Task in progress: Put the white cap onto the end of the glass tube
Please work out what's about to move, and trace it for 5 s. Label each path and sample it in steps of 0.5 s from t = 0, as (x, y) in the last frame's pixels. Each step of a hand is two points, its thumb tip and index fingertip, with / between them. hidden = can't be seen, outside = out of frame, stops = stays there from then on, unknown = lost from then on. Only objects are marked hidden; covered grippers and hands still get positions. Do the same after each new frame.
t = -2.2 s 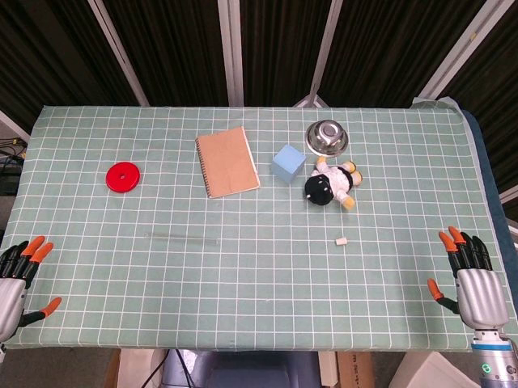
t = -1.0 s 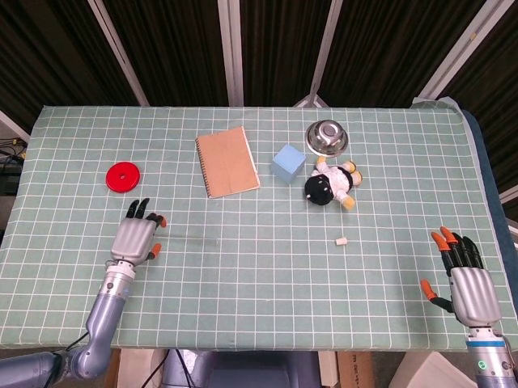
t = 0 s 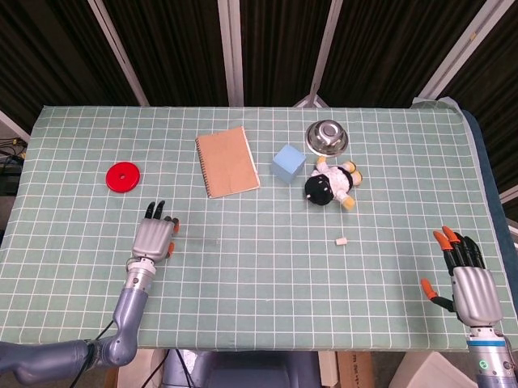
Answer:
clear glass tube: (182, 238) (184, 237) (188, 228) (192, 215) (191, 206) (189, 204) (187, 203) (185, 201) (184, 200) (184, 201) (188, 204)
left robot hand: (172, 244)/(176, 230) (174, 241)/(178, 231) (176, 231)/(181, 221) (179, 220)/(184, 209) (180, 212)/(185, 201) (177, 210)/(183, 200) (175, 209)/(181, 199) (173, 208)/(179, 198) (171, 208)/(177, 197) (171, 209)/(177, 198) (176, 211)/(182, 200)
right robot hand: (422, 280)/(435, 232) (422, 280)/(435, 232) (417, 278)/(427, 230) (396, 264)/(399, 225) (363, 248)/(358, 224) (352, 249)/(346, 232) (349, 248)/(342, 233) (346, 247)/(340, 233) (347, 247)/(341, 235) (347, 245)/(342, 234) (347, 237)/(345, 226)

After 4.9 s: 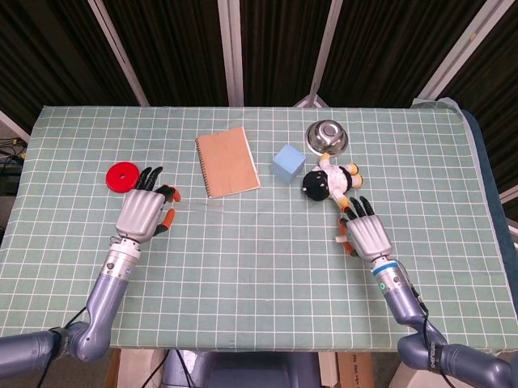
clear glass tube: (185, 203) (200, 206) (214, 205) (221, 204) (220, 205) (219, 205) (219, 206) (221, 207) (225, 208) stops
small white cap: (341, 238) (343, 210) (326, 197) (306, 196) hidden hidden hidden hidden hidden hidden hidden
left robot hand: (172, 210)/(178, 200) (192, 213)/(197, 203) (208, 214)/(212, 203) (214, 213)/(218, 203) (213, 215)/(216, 205) (213, 215)/(215, 204) (212, 216)/(215, 206) (214, 216)/(217, 207) (218, 218)/(220, 208) stops
right robot hand: (346, 243)/(342, 233) (348, 215)/(345, 204) (330, 202)/(325, 190) (303, 199)/(296, 187) (287, 196)/(278, 183) (273, 197)/(264, 184) (269, 196)/(260, 184) (270, 195)/(261, 183) (270, 195)/(261, 183) (270, 196)/(261, 184) (268, 198)/(259, 186)

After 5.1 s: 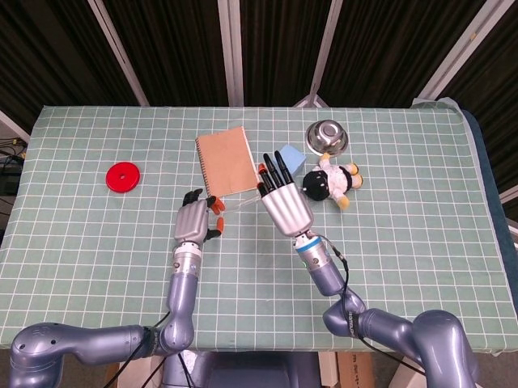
clear glass tube: (227, 210) (229, 212) (230, 212) (231, 210) (232, 210) (233, 210) (231, 208) (217, 223) (215, 238) (214, 239) (210, 240)
small white cap: hidden hidden hidden (267, 200) (269, 200) (270, 200) (268, 200) (253, 220) (251, 238) (250, 239) (246, 240)
left robot hand: (221, 218)/(223, 209) (223, 219)/(226, 209) (226, 217)/(228, 209) (227, 217)/(229, 207) (229, 217)/(231, 207) (230, 217)/(232, 207) (226, 216)/(229, 205) (208, 229)/(212, 219) (205, 241)/(209, 233) (204, 243)/(208, 235) (192, 247)/(194, 225)
right robot hand: (268, 199)/(259, 187) (268, 200)/(260, 188) (269, 200)/(260, 188) (270, 201)/(262, 188) (272, 202)/(263, 188) (274, 203)/(262, 183) (279, 201)/(265, 168) (294, 199)/(275, 156) (300, 196)/(279, 150) (306, 199)/(285, 152) (313, 200)/(298, 156)

